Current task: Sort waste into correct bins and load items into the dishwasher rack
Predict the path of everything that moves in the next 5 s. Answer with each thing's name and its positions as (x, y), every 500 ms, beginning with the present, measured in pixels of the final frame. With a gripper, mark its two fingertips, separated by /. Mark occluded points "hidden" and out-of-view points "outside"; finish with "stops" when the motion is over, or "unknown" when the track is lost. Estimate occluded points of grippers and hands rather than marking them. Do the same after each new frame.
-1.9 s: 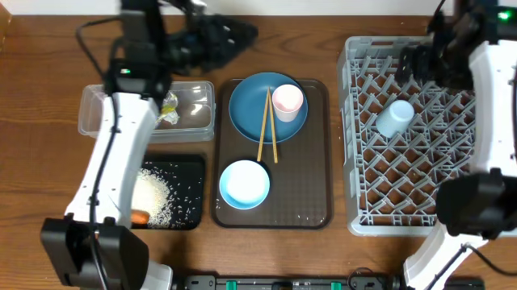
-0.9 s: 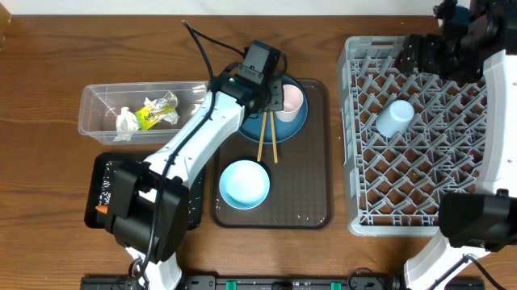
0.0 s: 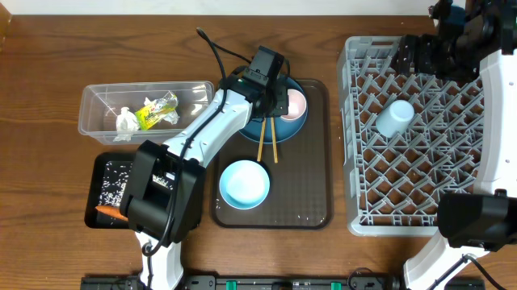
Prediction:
pink cup: (292, 104) (286, 83) (248, 39) (254, 36) (277, 44) (276, 45) (276, 46) (276, 43) (277, 38) (300, 57) (338, 91)
robot's left gripper: (276, 105)/(278, 104) (275, 94)/(276, 93) (225, 44)/(226, 43) (236, 44)/(236, 44) (258, 52)/(258, 51) (259, 54)/(259, 54) (259, 55)/(259, 54) (258, 54)/(258, 53) (257, 51)/(258, 48) (238, 46)/(241, 41) (220, 66)/(226, 61)
robot's right gripper: (392, 64)/(435, 70) (393, 64)/(435, 70) (377, 56)/(415, 58) (349, 46)/(356, 23) (310, 66)/(310, 33) (292, 74)/(289, 38) (282, 71)/(282, 46) (279, 62)/(279, 36) (280, 56)/(282, 33) (305, 60)/(317, 48) (356, 103)/(381, 100)

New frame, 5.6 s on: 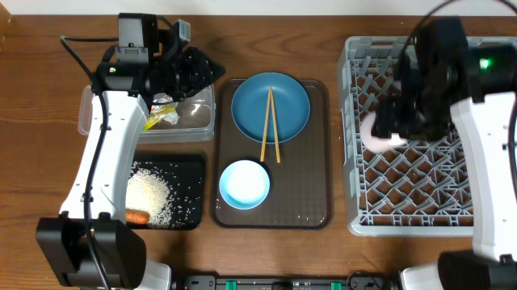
pink cup: (383, 132) (391, 160) (390, 155) (388, 155) (385, 155) (380, 159) (375, 164) stops
robot's left gripper: (216, 74)/(223, 69) (214, 76)/(221, 71) (214, 78)/(221, 73) (214, 78)/(221, 73) (214, 80)/(221, 74) (213, 81)/(223, 74) (213, 81)/(223, 74) (213, 81)/(223, 74) (183, 72)/(196, 65) (158, 88)/(173, 82) (158, 97)/(176, 90)
robot's right gripper: (375, 134)/(403, 136) (379, 160)/(407, 162) (381, 153)/(407, 156) (379, 148)/(405, 150) (375, 155)/(401, 157) (375, 156)/(401, 159) (373, 158)/(404, 160) (368, 136)/(392, 137) (324, 108)/(344, 107) (287, 126)/(305, 122) (272, 142)/(289, 135)

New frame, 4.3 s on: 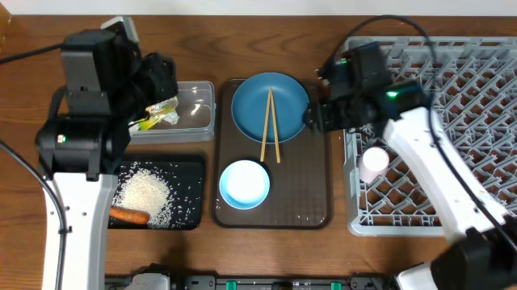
wooden chopstick: (275, 126) (275, 126) (275, 126) (275, 126) (275, 126) (275, 126) (275, 125) (274, 125) (274, 123) (311, 87) (363, 84)
robot's left gripper: (156, 70)/(171, 64) (156, 96)/(174, 89) stops
robot's right gripper: (301, 119)/(319, 117) (269, 140)/(287, 134) (277, 139)/(293, 135) (275, 150)/(287, 148) (275, 152)/(285, 151) (276, 150)/(281, 150) (277, 150)/(281, 150) (278, 152)/(281, 151) (281, 152)/(282, 152) (318, 117)/(319, 117) (377, 120)/(378, 120)

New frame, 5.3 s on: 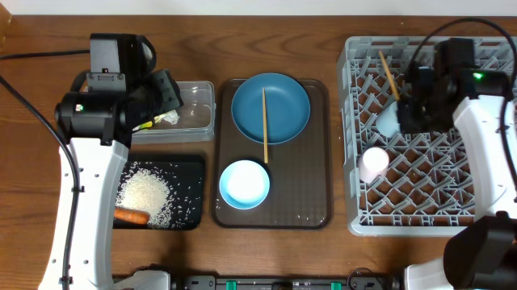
wooden chopstick: (394, 88) (427, 90) (430, 91) (426, 96) (424, 105) (422, 114) (427, 120) hidden hidden (426, 115) (426, 116)
robot's right gripper: (407, 123)/(408, 123) (454, 121)/(455, 121) (444, 128)/(445, 128) (436, 129)/(437, 129) (437, 131)/(438, 131) (434, 133)/(441, 133) (405, 95)/(416, 96) (338, 102)/(355, 100) (346, 114)/(359, 113) (350, 120)/(355, 120) (352, 125)/(355, 125)

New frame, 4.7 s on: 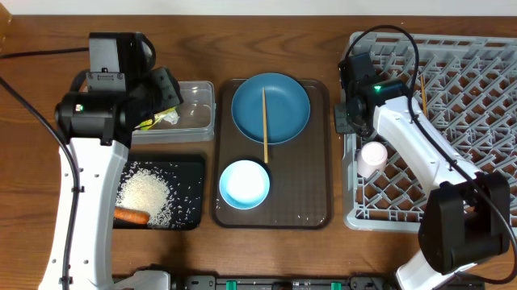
robot's left gripper: (158, 91)/(176, 84) (158, 91)/(176, 84) (158, 91)/(176, 84) (138, 95)/(177, 79) (134, 96)/(173, 81) (135, 105)/(174, 89) (135, 109)/(174, 94) (135, 116)/(174, 100) stops
robot's right gripper: (351, 122)/(354, 122) (351, 127)/(357, 126) (346, 115)/(362, 111) (284, 83)/(318, 75) (262, 115)/(273, 115) (254, 133)/(268, 132) (265, 146)/(276, 145) (262, 148)/(272, 148) (263, 150)/(272, 150) (265, 151)/(269, 151) (269, 154)/(269, 154)

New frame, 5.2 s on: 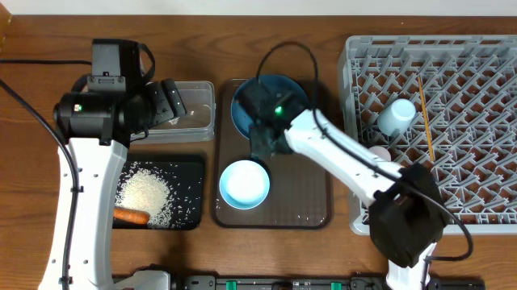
wooden chopstick: hidden (314, 55) (419, 53) (416, 75) (413, 96) (411, 105) stops
robot's left gripper: (135, 115)/(175, 100) (135, 111)/(174, 95) (135, 107)/(174, 91) (135, 105)/(174, 90) (135, 105)/(174, 90) (134, 106)/(175, 89) (96, 116)/(135, 91) (83, 128)/(122, 100) stops
robot's right gripper: (270, 143)/(270, 143) (330, 89)/(331, 89) (428, 84)/(428, 84) (440, 112)/(440, 112) (430, 118)/(443, 117) (422, 84)/(433, 85) (312, 95)/(328, 90) (236, 162)/(248, 142) (227, 208)/(234, 187) (229, 210)/(232, 193) (237, 210)/(240, 200)

